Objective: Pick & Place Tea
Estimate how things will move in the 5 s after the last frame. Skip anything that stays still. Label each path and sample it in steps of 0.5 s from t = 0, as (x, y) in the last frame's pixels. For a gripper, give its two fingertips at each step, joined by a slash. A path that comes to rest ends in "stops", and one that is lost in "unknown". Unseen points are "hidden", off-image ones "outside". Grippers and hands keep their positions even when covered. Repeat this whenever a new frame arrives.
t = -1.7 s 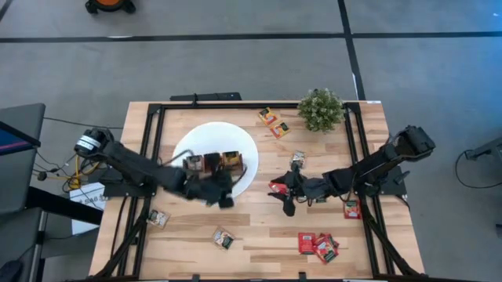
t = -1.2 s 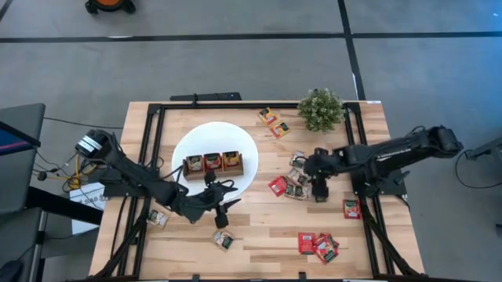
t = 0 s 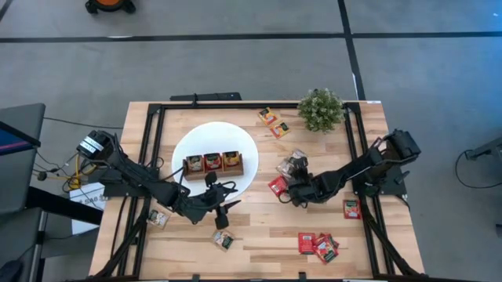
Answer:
red tea packet: (278, 186) (277, 185) (277, 185) (276, 184) (273, 182) (271, 182) (270, 182) (268, 183) stops
beige tea packet: (296, 158) (295, 157) (294, 157) (292, 156) (280, 151) (278, 148) stops
beige tea packet: hidden (289, 183) hidden hidden (278, 174) (276, 173) (274, 174) (273, 175) stops
beige tea packet: hidden hidden (312, 193) (311, 191) (304, 184) (302, 181) (304, 182) (307, 185) (310, 187) stops
robot's left gripper: (238, 191)/(241, 200) (239, 191)/(242, 200) (244, 194)/(246, 204) (244, 194)/(246, 204) (244, 195)/(246, 204) (243, 194)/(245, 203) (243, 194)/(245, 203) (243, 195)/(245, 204) (260, 196)/(261, 203) (273, 207)/(273, 207) (275, 191)/(275, 191)
robot's right gripper: (294, 173)/(293, 171) (289, 167)/(289, 167) (288, 174)/(287, 169) (288, 171)/(286, 165) (285, 157)/(285, 156) (282, 152)/(282, 152) (291, 148)/(292, 145) (299, 157)/(299, 156) (291, 169)/(292, 167) (288, 169)/(292, 163) (288, 176)/(290, 171)

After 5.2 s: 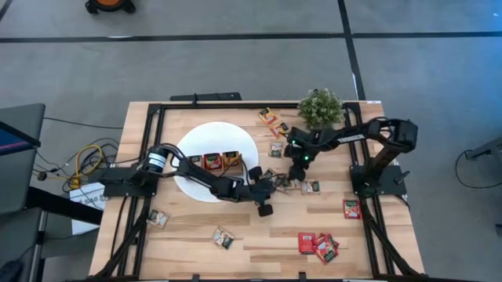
beige tea packet: (289, 177) (291, 179) (291, 180) (287, 181) (284, 181) (281, 182) (280, 182) (282, 183) (257, 188) (227, 176) (196, 164)
robot's left gripper: (275, 189)/(275, 189) (273, 191)/(273, 191) (286, 203)/(286, 203) (284, 193)/(284, 193) (276, 183)/(276, 183) (280, 187)/(281, 191) (277, 177)/(281, 187) (280, 188)/(281, 189) (245, 179)/(245, 179) (195, 164)/(195, 164) (195, 165)/(195, 165)
robot's right gripper: (288, 182)/(290, 177) (288, 186)/(289, 181) (290, 189)/(291, 184) (293, 196)/(293, 192) (298, 198)/(298, 198) (288, 189)/(288, 189) (282, 190)/(282, 190) (282, 191)/(282, 190) (285, 204)/(286, 193) (282, 206)/(284, 194) (279, 205)/(280, 193)

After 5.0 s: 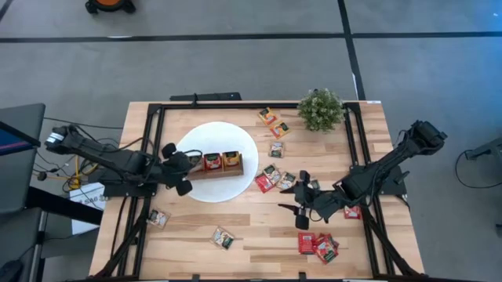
beige tea packet: (286, 181) (286, 181) (286, 181) (286, 181) (286, 181) (287, 182) (287, 182) (285, 186) (278, 188) stops
robot's left gripper: (195, 165)/(195, 165) (197, 165)/(197, 165) (194, 159)/(196, 163) (201, 148)/(205, 155) (235, 178)/(237, 183) (246, 185)/(248, 190) (246, 185)/(247, 191) (245, 186)/(247, 191) (246, 186)/(248, 192) (261, 184)/(263, 194) (270, 188)/(272, 198)
robot's right gripper: (279, 205)/(280, 193) (279, 205)/(280, 194) (279, 205)/(280, 194) (278, 204)/(279, 193) (291, 188)/(293, 181) (290, 173)/(294, 169) (292, 176)/(295, 172) (286, 183)/(288, 181) (282, 183)/(282, 183) (274, 191)/(274, 191) (273, 192)/(273, 192)

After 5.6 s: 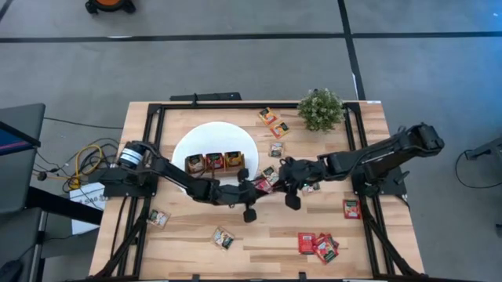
beige tea packet: (275, 189) (228, 173) (200, 163) (200, 163) (199, 164) hidden hidden hidden (198, 164) stops
robot's left gripper: (267, 193)/(267, 193) (215, 167)/(215, 167) (195, 162)/(195, 162) (200, 160)/(200, 160) (200, 160)/(200, 160) (195, 153)/(199, 157) (200, 158)/(203, 163) (224, 177)/(225, 180) (237, 189)/(238, 192) stops
robot's right gripper: (273, 189)/(273, 186) (275, 209)/(275, 203) (275, 218)/(274, 211) (274, 216)/(273, 210) (275, 217)/(274, 211) (274, 217)/(273, 210) (274, 217)/(273, 210) (308, 234)/(308, 228) (334, 257)/(336, 248) (334, 260)/(338, 256) (340, 258)/(344, 254)

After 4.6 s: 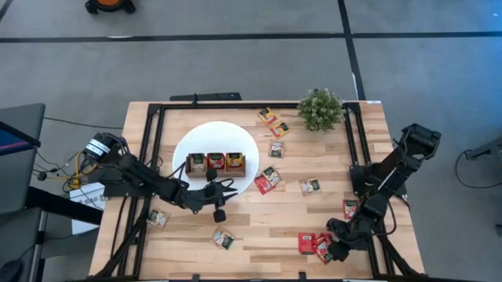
red tea packet: (307, 243) (307, 243) (304, 242) (301, 239) (295, 231) (291, 231) stops
red tea packet: (323, 244) (323, 244) (318, 243) (309, 238) (285, 221) (276, 221) (278, 216) (278, 214) (278, 211) (277, 209) (275, 206)
red tea packet: (329, 244) (329, 244) (323, 243) (314, 239) (289, 223) (282, 223) (288, 226) stops
robot's left gripper: (238, 190)/(238, 193) (238, 191)/(238, 194) (238, 191)/(238, 194) (242, 192)/(242, 195) (264, 200)/(265, 205) (267, 207)/(268, 217) (272, 207)/(273, 213) (271, 213)/(271, 213) (269, 207)/(269, 207) (269, 206)/(269, 206) (265, 203)/(265, 203)
robot's right gripper: (335, 260)/(338, 256) (338, 257)/(342, 253) (330, 253)/(332, 250) (323, 243)/(323, 243) (290, 216)/(290, 216) (282, 212)/(282, 212) (283, 213)/(283, 213) (280, 218)/(280, 218) (289, 217)/(291, 207) (285, 211)/(285, 210) (292, 211)/(292, 211)

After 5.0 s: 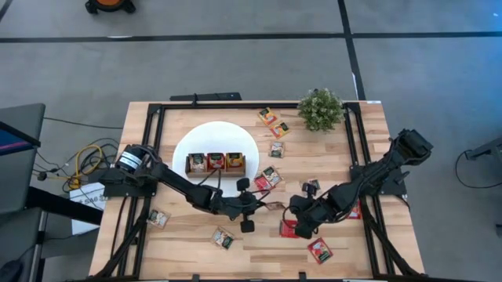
red tea packet: (290, 229) (290, 229) (290, 229) (293, 230) (302, 233) stops
red tea packet: (275, 206) (274, 204) (272, 202) (252, 181) (219, 163) stops
red tea packet: (288, 226) (288, 226) (274, 222) (274, 223) (271, 226) stops
robot's left gripper: (265, 203)/(265, 203) (265, 203)/(265, 203) (265, 202)/(265, 202) (245, 185)/(245, 185) (211, 164)/(211, 164) (214, 163)/(214, 163) (209, 150)/(210, 155) (211, 141)/(215, 146) (218, 143)/(222, 148) (212, 139)/(217, 143) (213, 142)/(218, 145)
robot's right gripper: (292, 211)/(292, 211) (281, 207)/(282, 202) (277, 216)/(277, 215) (279, 217)/(279, 214) (277, 211)/(280, 201) (278, 214)/(281, 204) (278, 213)/(280, 205) (277, 181)/(280, 174) (269, 129)/(273, 123) (263, 125)/(268, 119) (269, 126)/(269, 126)

